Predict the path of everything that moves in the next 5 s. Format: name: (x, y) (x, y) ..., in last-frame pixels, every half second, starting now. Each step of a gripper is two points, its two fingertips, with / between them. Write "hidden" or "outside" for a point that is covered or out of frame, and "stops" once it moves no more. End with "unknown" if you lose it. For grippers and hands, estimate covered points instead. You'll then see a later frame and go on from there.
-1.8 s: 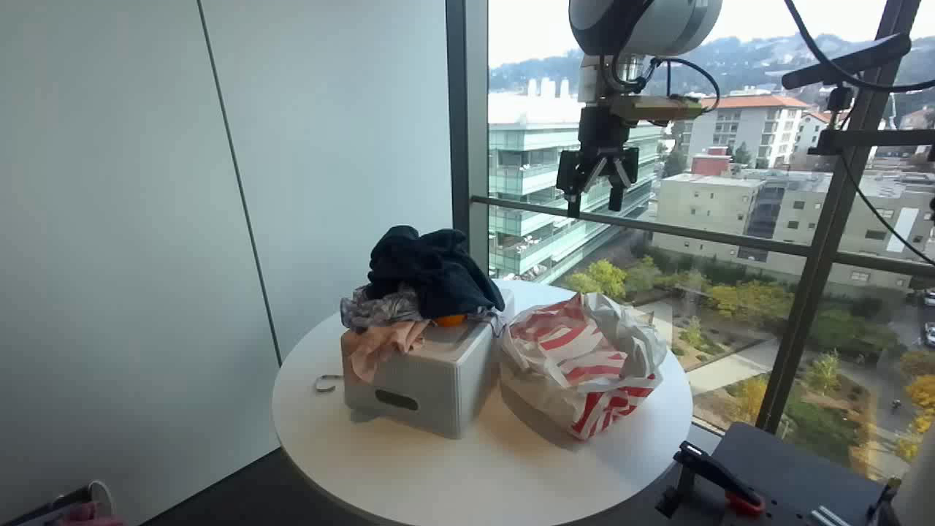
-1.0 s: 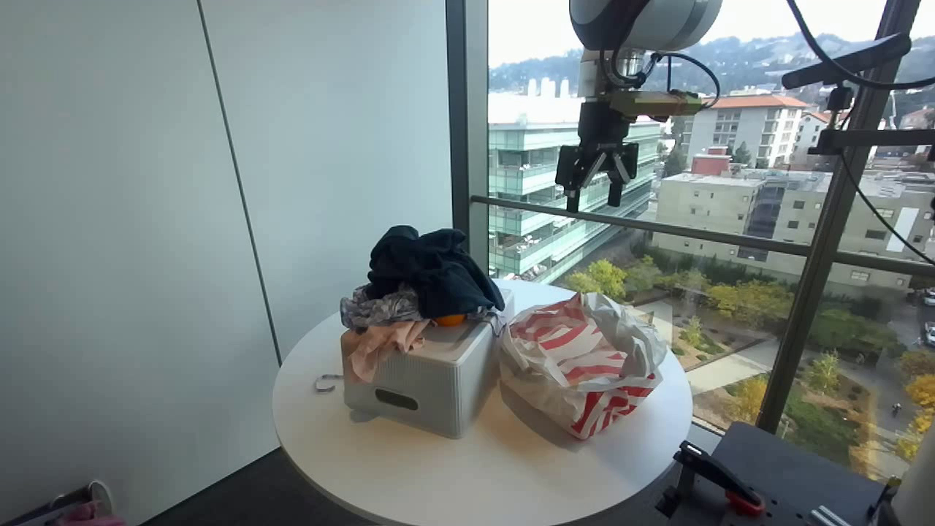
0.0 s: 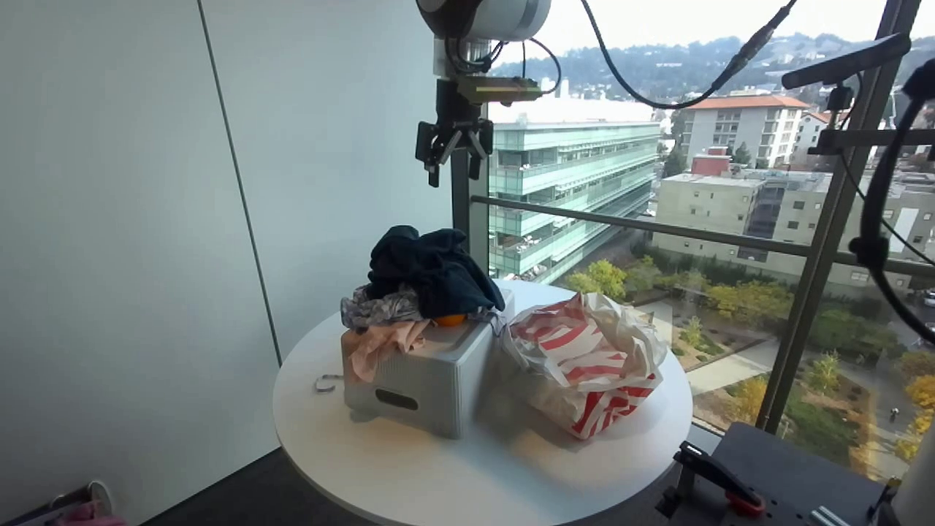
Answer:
dark navy cloth: (434, 272) (434, 272) (434, 272) (434, 272) (435, 272) (438, 252) (455, 229) (486, 222) (515, 242) (514, 288) (498, 343)
gripper: (474, 177)/(438, 184) (442, 203)/(410, 213) (425, 226)/(395, 236) (428, 238)/(404, 251) (423, 243)/(414, 248) (423, 207)/(419, 208) (456, 146)/(451, 146) (492, 117)/(486, 117) (538, 136)/(531, 135) (516, 177)/(510, 176) (499, 247)/(493, 248)

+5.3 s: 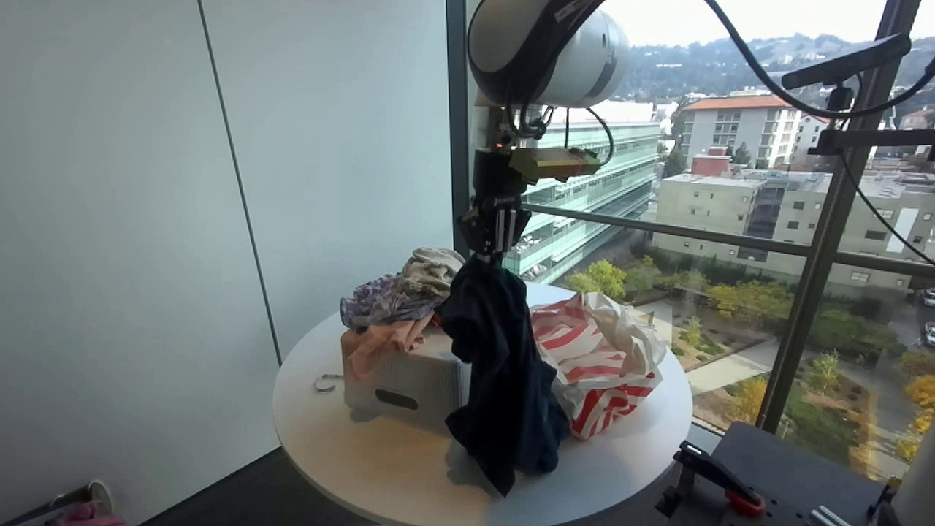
dark navy cloth: (503, 377) (490, 395) (494, 402) (498, 417) (495, 423) (489, 428) (481, 432) (481, 432) (489, 430) (488, 423) (483, 390)
gripper: (493, 272)/(488, 274) (485, 315)/(481, 317) (497, 357)/(493, 359) (496, 409)/(493, 412) (504, 410)/(489, 424) (516, 400)/(486, 429) (504, 406)/(475, 433) (502, 398)/(475, 423) (504, 401)/(479, 430) (497, 407)/(480, 427) (485, 411)/(479, 416)

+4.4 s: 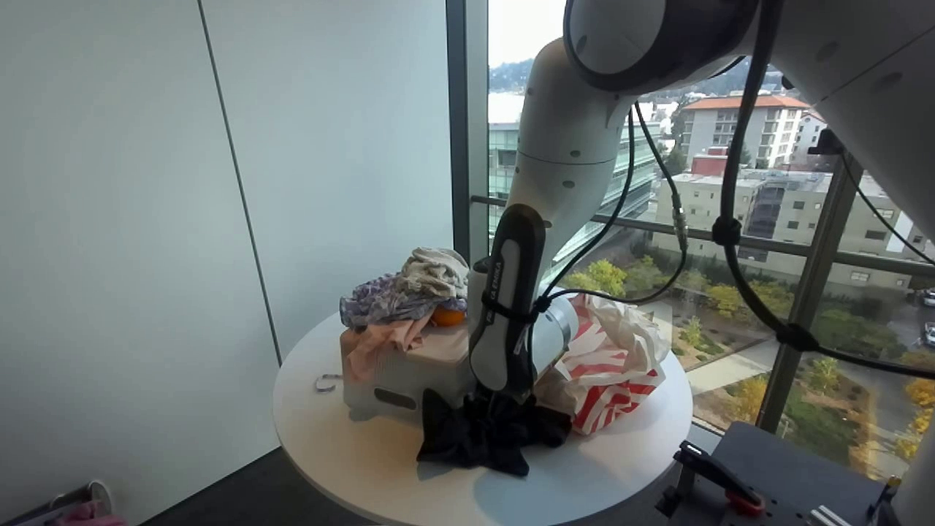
dark navy cloth: (489, 430) (484, 397) (479, 364) (479, 328) (545, 266) (589, 260) (594, 268) (591, 285) (587, 301) (591, 317) (589, 321)
gripper: (500, 405)/(480, 428) (486, 413)/(480, 420) (485, 367)/(479, 369) (496, 292)/(488, 291) (563, 227)/(553, 225) (607, 224)/(596, 224) (605, 230)/(594, 230) (593, 249)/(582, 249) (603, 268)/(592, 268) (607, 286)/(596, 287) (626, 302)/(615, 303)

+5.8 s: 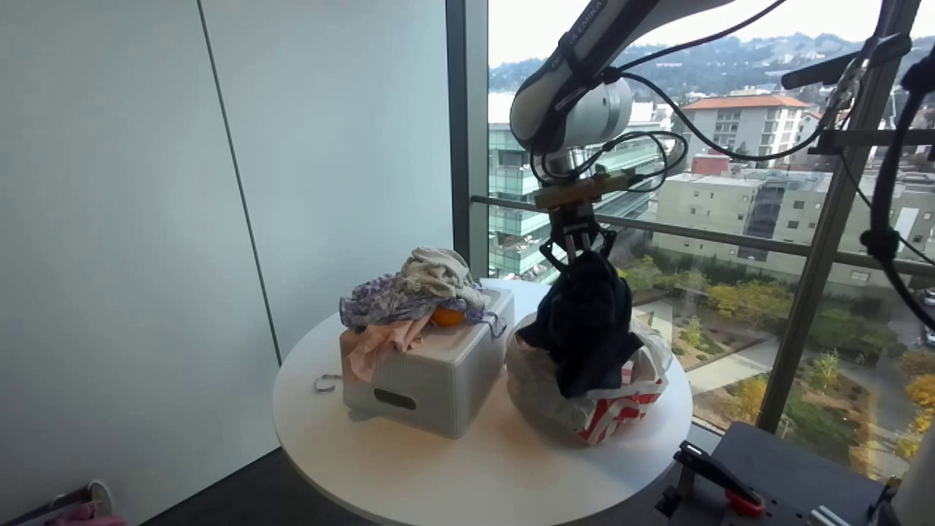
dark navy cloth: (584, 324) (568, 343) (567, 360) (579, 362) (585, 362) stops
gripper: (594, 289)/(584, 291) (572, 313)/(563, 314) (577, 357)/(568, 357) (616, 363)/(607, 364) (617, 352)/(590, 353) (641, 318)/(599, 323) (599, 265)/(556, 268) (562, 268)/(519, 275) (567, 277)/(523, 285) (563, 310)/(523, 323) (553, 332)/(517, 349)

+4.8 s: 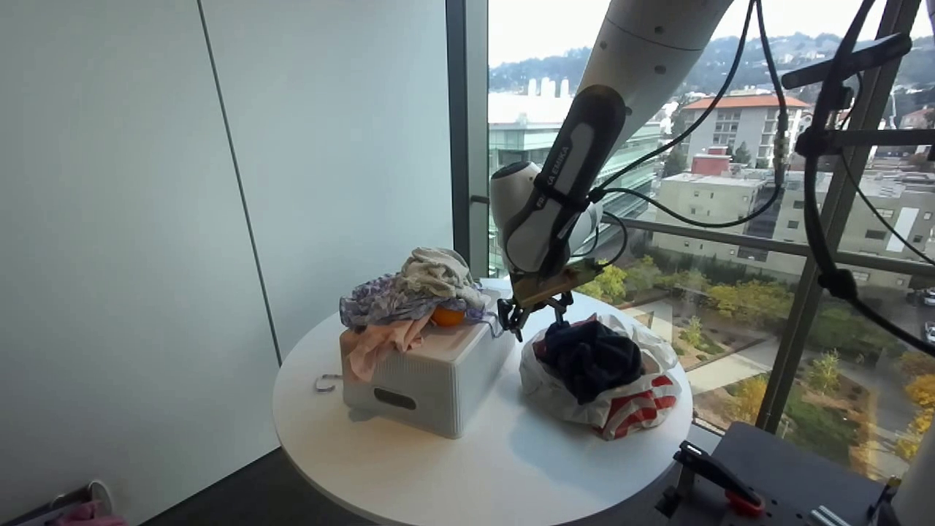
white and red plastic bag: (600, 376) (600, 376) (600, 376) (600, 376) (600, 376) (600, 375) (599, 373) (602, 365) (598, 356) (589, 358) (586, 365)
gripper: (558, 324)/(521, 339) (546, 346)/(511, 362) (552, 361)/(519, 376) (550, 373)/(517, 386) (548, 378)/(528, 384) (542, 379)/(540, 379) (542, 362)/(539, 361) (552, 327)/(548, 327) (557, 298)/(553, 298) (547, 301)/(541, 301) (572, 305)/(541, 306)

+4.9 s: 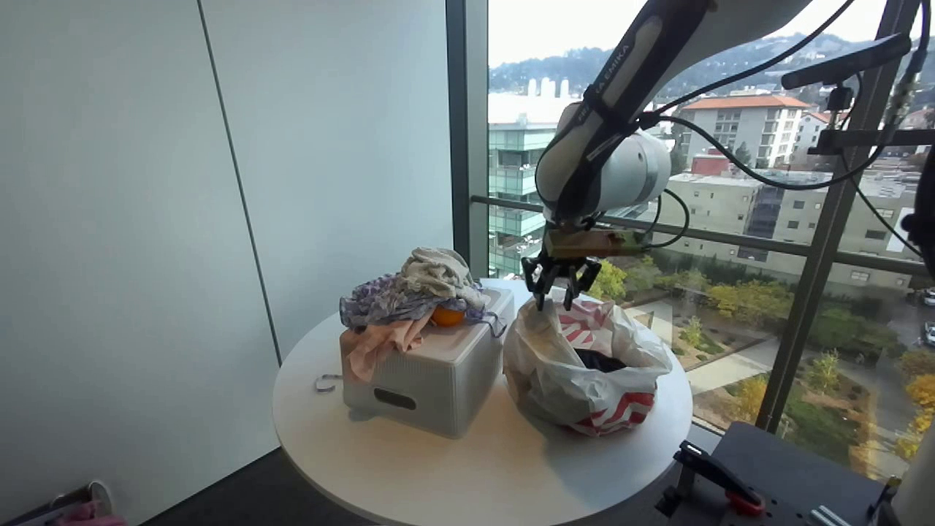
beige cloth: (437, 275) (437, 275) (437, 275) (437, 275) (437, 275) (437, 275) (439, 277) (440, 278) (449, 271) (481, 259) (538, 254)
gripper: (565, 308)/(541, 308) (576, 277)/(531, 280) (542, 239)/(497, 240) (499, 225)/(456, 225) (473, 240)/(432, 244) (464, 257)/(425, 265) (459, 267)/(429, 273) (448, 273)/(440, 274) (457, 259)/(453, 259) (492, 235)/(488, 234) (555, 219)/(550, 217)

